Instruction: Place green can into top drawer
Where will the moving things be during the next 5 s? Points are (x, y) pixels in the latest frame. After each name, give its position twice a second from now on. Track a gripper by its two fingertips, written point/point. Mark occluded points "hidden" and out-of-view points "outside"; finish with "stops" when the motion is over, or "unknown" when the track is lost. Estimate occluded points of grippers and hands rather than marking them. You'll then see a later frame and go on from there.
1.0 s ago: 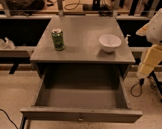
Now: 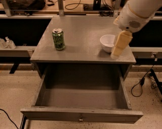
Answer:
green can: (58, 40) (58, 40) (58, 40) (58, 40) (58, 40) (58, 40) (57, 39) (54, 38) (48, 38) (61, 48) (80, 65)
robot gripper: (114, 58)/(114, 23) (93, 47)/(96, 18) (75, 43)/(81, 19) (63, 46)/(71, 25) (55, 46)/(64, 28) (52, 44)/(58, 31) (52, 41)/(55, 32) (49, 40)/(53, 31) (43, 41)/(48, 29) (54, 52)/(60, 38) (73, 69)/(79, 55)

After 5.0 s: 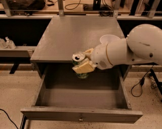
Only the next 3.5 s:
green can: (80, 65) (78, 67) (75, 78) (76, 83) (77, 86) (78, 89) (77, 90) (77, 91)
robot gripper: (73, 69)/(79, 55) (71, 71)/(76, 57) (69, 82)/(74, 69) (71, 87)/(76, 74) (72, 89)/(77, 78) (73, 92)/(77, 81) (73, 93)/(77, 82) (72, 96)/(78, 80)

